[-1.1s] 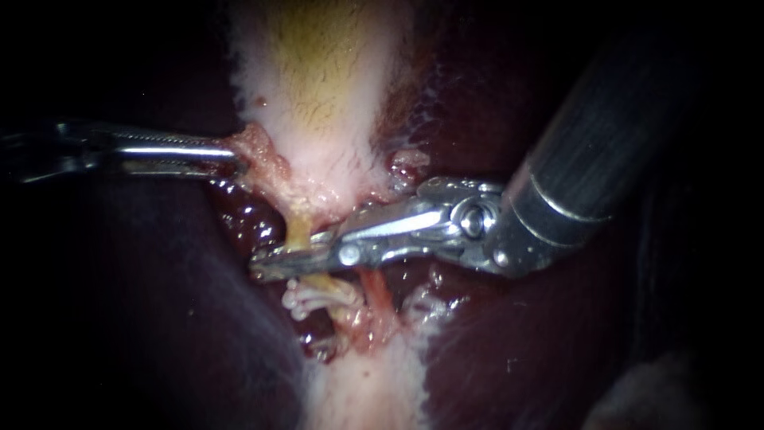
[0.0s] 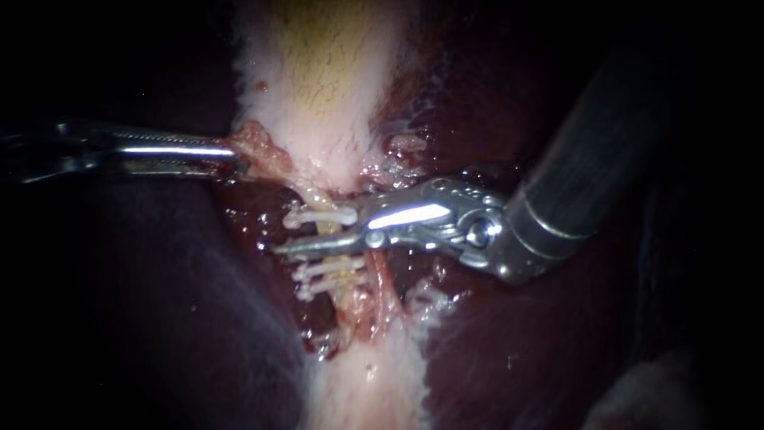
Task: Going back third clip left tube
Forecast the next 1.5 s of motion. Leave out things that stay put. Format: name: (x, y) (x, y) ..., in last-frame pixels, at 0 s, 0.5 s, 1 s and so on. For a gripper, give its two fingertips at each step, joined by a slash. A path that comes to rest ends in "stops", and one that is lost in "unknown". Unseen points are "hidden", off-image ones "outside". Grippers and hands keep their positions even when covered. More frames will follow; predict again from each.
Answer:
right gripper: (288, 209)/(272, 250) (340, 202)/(331, 259) (420, 217)/(419, 283) (452, 203)/(454, 274)

